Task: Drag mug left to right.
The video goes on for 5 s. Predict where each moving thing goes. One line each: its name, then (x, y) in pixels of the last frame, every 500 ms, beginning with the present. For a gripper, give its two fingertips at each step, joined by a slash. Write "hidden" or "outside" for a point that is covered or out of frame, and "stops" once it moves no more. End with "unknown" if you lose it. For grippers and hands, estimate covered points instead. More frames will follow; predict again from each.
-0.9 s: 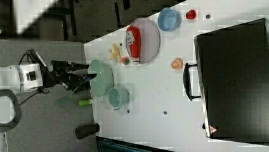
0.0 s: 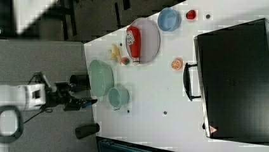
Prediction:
green mug: (119, 97) (119, 97) (119, 97) (119, 97) (119, 98) (120, 98) (126, 95) (132, 92) (140, 91) (150, 89) (160, 88)
black robot gripper: (90, 89)/(97, 101) (98, 96)/(106, 104) (108, 99)/(117, 104) (120, 98)/(128, 100) (126, 98)/(133, 98) (129, 96)/(131, 96) (134, 94)/(137, 94) (141, 91)/(143, 91) (149, 89)/(151, 89) (158, 88)/(162, 88) (166, 87)/(173, 87)

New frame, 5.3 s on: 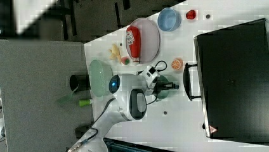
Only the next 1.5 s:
black robot gripper: (171, 87)/(179, 87) (142, 81)/(151, 86) (113, 75)/(123, 84) (84, 69)/(96, 83)

